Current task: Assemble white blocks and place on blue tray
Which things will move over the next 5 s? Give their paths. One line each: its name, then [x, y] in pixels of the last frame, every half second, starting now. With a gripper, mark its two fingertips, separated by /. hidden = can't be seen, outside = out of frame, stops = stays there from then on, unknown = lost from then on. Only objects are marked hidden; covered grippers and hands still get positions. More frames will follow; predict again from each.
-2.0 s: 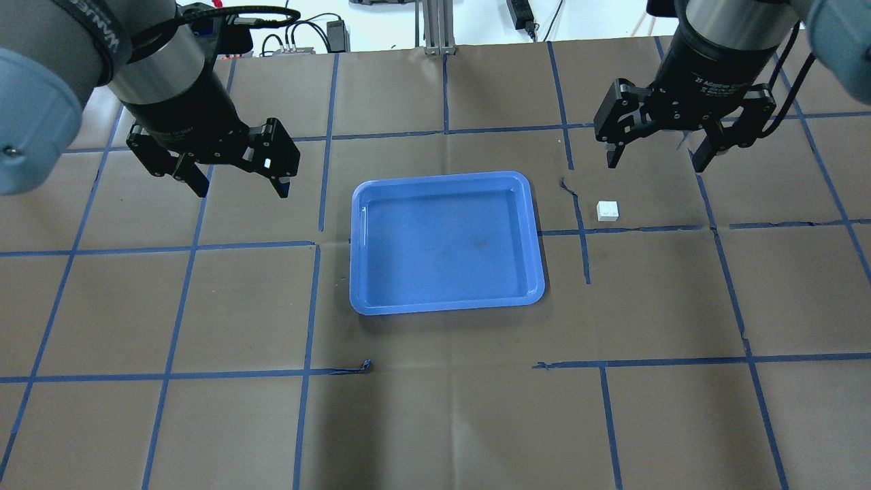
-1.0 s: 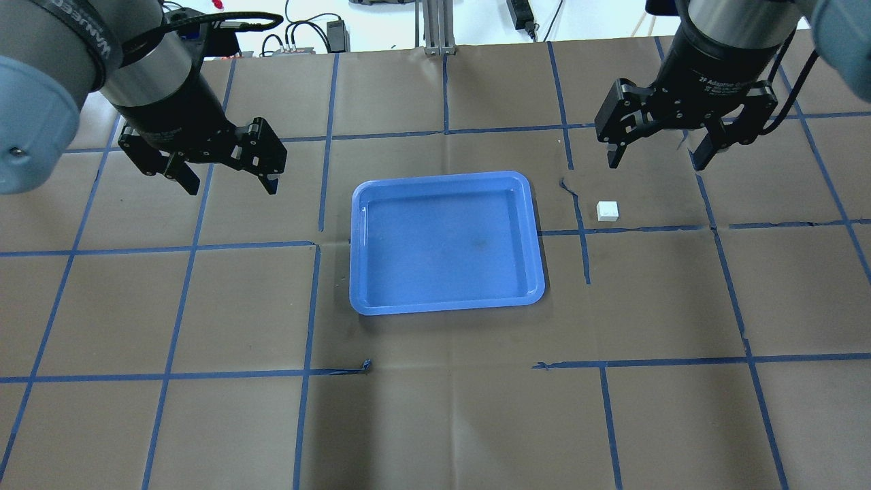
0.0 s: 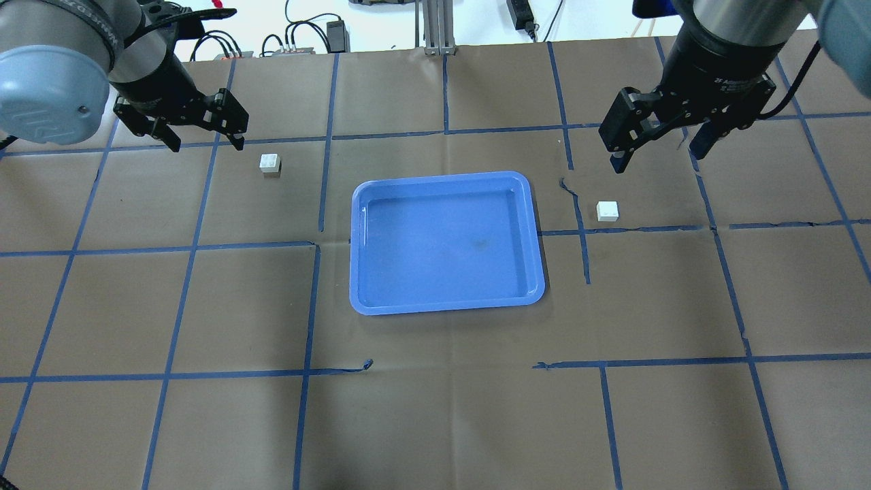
white block: [269, 165] [269, 165] [269, 165] [269, 165] [269, 165] [269, 165] [270, 157] [298, 152] [341, 171] [384, 205] [428, 240]
robot's left gripper: [182, 142]/[238, 141] [195, 147]/[243, 146] [209, 156]/[252, 155] [217, 156]/[258, 154] [237, 149]/[277, 146] [251, 156]/[279, 155] [258, 152]/[273, 151] [290, 143]/[305, 147] [368, 170]/[378, 182] [427, 221]/[432, 236] [445, 242]/[449, 258]
robot's right gripper: [623, 168]/[693, 152] [658, 170]/[710, 137] [703, 158]/[718, 111] [694, 141]/[686, 88] [673, 156]/[662, 108] [660, 199]/[647, 153] [639, 216]/[629, 172] [628, 221]/[619, 180] [622, 230]/[613, 190] [619, 232]/[610, 193] [613, 227]/[607, 197]

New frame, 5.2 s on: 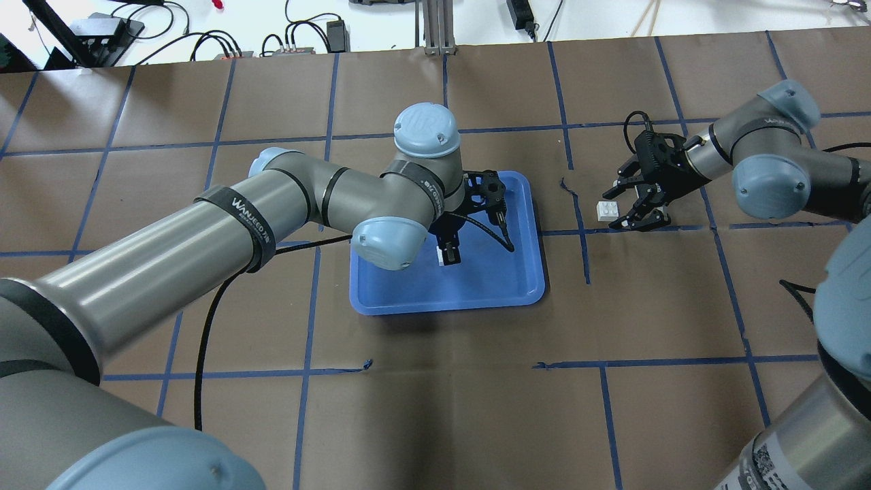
white block: [607, 211] [609, 200] [611, 189] [612, 177] [563, 191] [523, 212] [484, 233] [475, 242] [467, 249] stops
robot's left gripper: [448, 243]/[451, 259] [447, 239]/[451, 261] [441, 219]/[449, 262] [416, 213]/[428, 261] [361, 208]/[389, 260] [290, 207]/[345, 247] [266, 209]/[340, 222] [262, 208]/[338, 213] [263, 199]/[339, 204] stops
robot's right gripper: [612, 226]/[606, 199] [609, 220]/[606, 204] [612, 210]/[609, 195] [612, 184]/[609, 168] [551, 204]/[548, 187] [498, 224]/[498, 207] [477, 245]/[478, 228] [472, 252]/[473, 235] [467, 257]/[468, 240] [461, 260]/[462, 243] [461, 260]/[462, 243]

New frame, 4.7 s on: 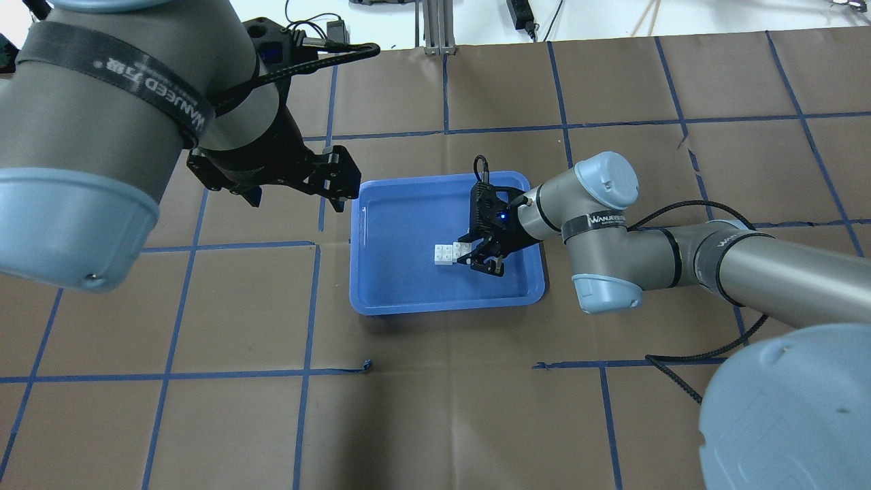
robot's right gripper: [461, 259]/[462, 242] [461, 260]/[461, 244] [460, 261]/[461, 244] [461, 262]/[462, 245] [461, 262]/[462, 245] [461, 263]/[462, 244] [461, 264]/[462, 241] [463, 255]/[470, 212] [486, 234]/[503, 194] [519, 201]/[556, 173] [565, 169]/[626, 154]

